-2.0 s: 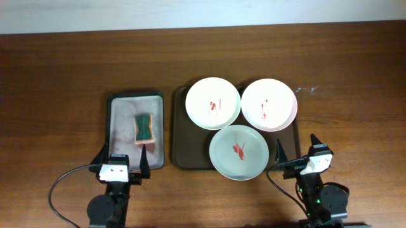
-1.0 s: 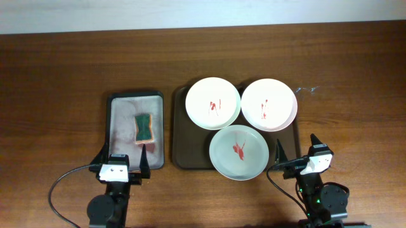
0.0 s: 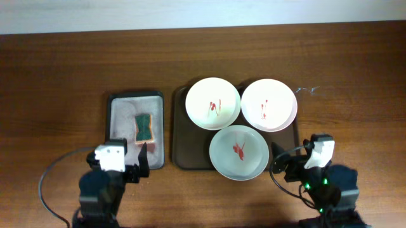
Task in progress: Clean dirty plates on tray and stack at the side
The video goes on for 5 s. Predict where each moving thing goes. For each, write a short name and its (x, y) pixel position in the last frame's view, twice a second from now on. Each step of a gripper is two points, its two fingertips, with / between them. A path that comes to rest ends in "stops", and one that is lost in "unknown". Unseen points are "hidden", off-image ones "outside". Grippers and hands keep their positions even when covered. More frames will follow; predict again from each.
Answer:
green and orange sponge: (144, 128) (144, 128) (144, 129) (146, 134) (150, 138) (152, 128) (154, 132) (162, 129) (155, 113) (149, 101) (148, 103)
small pan of soapy water: (135, 131) (135, 131) (135, 131) (135, 131) (135, 131) (135, 131) (137, 131) (145, 131) stops
robot's left gripper: (110, 143)/(144, 145) (114, 127)/(147, 128) (139, 126)/(150, 126) (147, 131)/(147, 131) (152, 135)/(152, 135) (152, 125)/(152, 125) (159, 127)/(159, 127) (164, 127)/(164, 127) (148, 100)/(148, 100) stops
robot's right gripper: (273, 143)/(303, 141) (268, 130)/(298, 133) (270, 131)/(295, 133) (269, 138)/(293, 140) (265, 151)/(276, 152) (264, 152)/(264, 152) stops

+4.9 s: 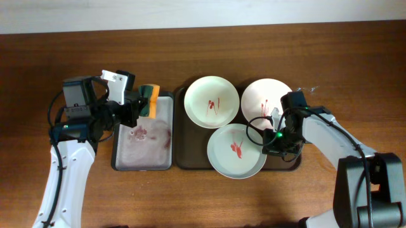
green and orange sponge: (149, 101) (152, 111) (187, 119) (224, 136) (239, 149) (216, 135) (155, 122) (153, 135) (154, 132) (154, 132) (154, 136)
pale blue plate: (237, 151) (237, 151) (237, 151) (237, 151) (236, 151) (236, 151) (236, 151) (236, 151) (236, 151) (239, 150) (250, 144)
robot's left gripper: (146, 100)/(146, 100) (140, 113)/(140, 113) (158, 128)/(158, 128) (237, 134)/(237, 134) (236, 140)/(236, 140) (217, 133)/(217, 133) (149, 116)/(149, 116) (149, 128)/(160, 130) (145, 127)/(158, 126) (145, 128)/(160, 129) (152, 139)/(156, 139)
robot's right gripper: (264, 152)/(264, 152) (264, 152)/(264, 152) (264, 152)/(264, 152) (264, 152)/(264, 152) (263, 151)/(264, 151) (263, 151)/(263, 151) (263, 151)/(263, 151) (263, 151)/(263, 152) (263, 152)/(263, 152) (266, 150)/(266, 150) (278, 141)/(278, 141)

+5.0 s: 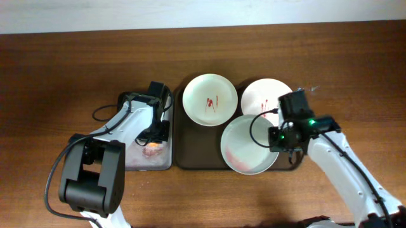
pale blue plate: (250, 144) (244, 120) (259, 117) (327, 108) (334, 117) (340, 125) stops
cream plate: (210, 100) (210, 100) (210, 100) (210, 100) (210, 100) (210, 100) (211, 107) (213, 132) stops
robot's left gripper: (152, 139)/(156, 139) (147, 120)/(166, 121) (156, 123)/(157, 123) (145, 125)/(164, 126) stops
robot's right gripper: (278, 141)/(278, 141) (274, 116)/(274, 116) (279, 114)/(279, 114) (352, 124)/(353, 124) (347, 115)/(358, 128) (243, 110)/(255, 111) (229, 112)/(236, 114) (241, 147)/(241, 147) (237, 127)/(242, 128) (230, 115)/(238, 113) (226, 112)/(232, 109)

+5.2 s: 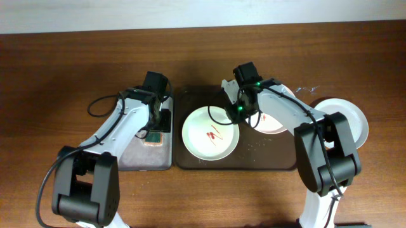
green and orange sponge: (154, 134) (154, 134) (154, 134) (154, 130) (156, 121) (153, 111) (145, 107) (144, 107) (144, 102) (145, 93) (146, 84)
robot's left gripper: (145, 126)/(165, 126) (145, 126)/(165, 127) (149, 128)/(161, 128) (157, 130)/(157, 130) (153, 116)/(153, 116) (153, 108)/(153, 108) (143, 104)/(143, 104) (142, 110)/(142, 110) (141, 105)/(141, 105) (140, 99)/(140, 99) (145, 87)/(145, 87)
robot's right gripper: (229, 117)/(232, 115) (236, 134)/(236, 134) stops

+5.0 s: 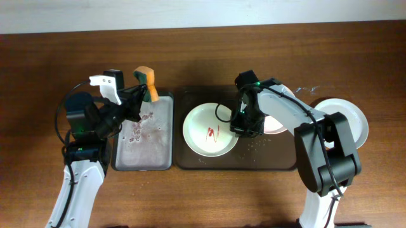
green and orange sponge: (147, 84) (144, 99) (134, 136) (171, 119) (193, 125) (215, 130) (207, 127) (210, 129) (186, 122) (163, 132) (154, 140)
robot's left gripper: (146, 87)/(146, 87) (147, 95)/(147, 95) (130, 135)/(130, 135) (164, 121)/(164, 121) (206, 118)/(206, 118) (219, 131)/(219, 131) (204, 120)/(204, 120) (215, 133)/(215, 133) (187, 118)/(187, 118) (152, 127)/(152, 127) (148, 135)/(160, 137)

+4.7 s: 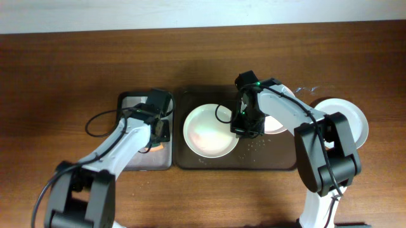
green and orange sponge: (154, 140) (153, 140) (153, 139) (154, 139) (154, 140) (155, 138) (151, 137) (145, 136) (146, 137) (150, 138) (152, 138)
robot's left gripper: (153, 134)/(153, 134) (148, 133)/(161, 135) (155, 131)/(155, 131) (149, 140)/(160, 141) (150, 134)/(165, 135) (157, 128)/(169, 128) (146, 125)/(154, 125) (140, 119)/(158, 117) (140, 137)/(149, 137) (153, 140)/(166, 139) (145, 133)/(167, 130)

